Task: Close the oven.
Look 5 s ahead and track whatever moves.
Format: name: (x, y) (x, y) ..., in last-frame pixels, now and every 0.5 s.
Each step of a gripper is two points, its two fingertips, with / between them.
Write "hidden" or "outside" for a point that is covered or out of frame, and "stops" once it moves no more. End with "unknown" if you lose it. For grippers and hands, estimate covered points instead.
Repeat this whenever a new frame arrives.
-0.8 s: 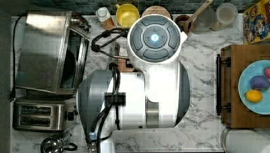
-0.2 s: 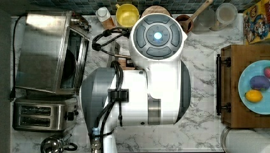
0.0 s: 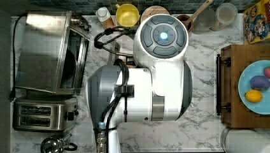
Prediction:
toaster oven glass door: (100, 69) (100, 69) (100, 69) (100, 69) (100, 69) (100, 69) (99, 69) (99, 69) (95, 67) (90, 66) (85, 64)
gripper: (150, 62)/(145, 62) (137, 69)/(133, 69) (129, 78)/(125, 76) (127, 77)/(124, 76) (129, 74)/(127, 73) (126, 77)/(124, 76) (118, 78)/(116, 77) (116, 74)/(114, 73) (115, 74)/(113, 73) (109, 71)/(106, 70) (94, 66)/(91, 66)

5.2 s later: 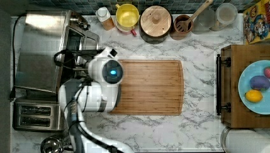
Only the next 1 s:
toaster oven glass door: (83, 63) (75, 61) (72, 60)
gripper: (89, 65)/(85, 65) (72, 62)/(68, 63) (65, 60)/(61, 61)

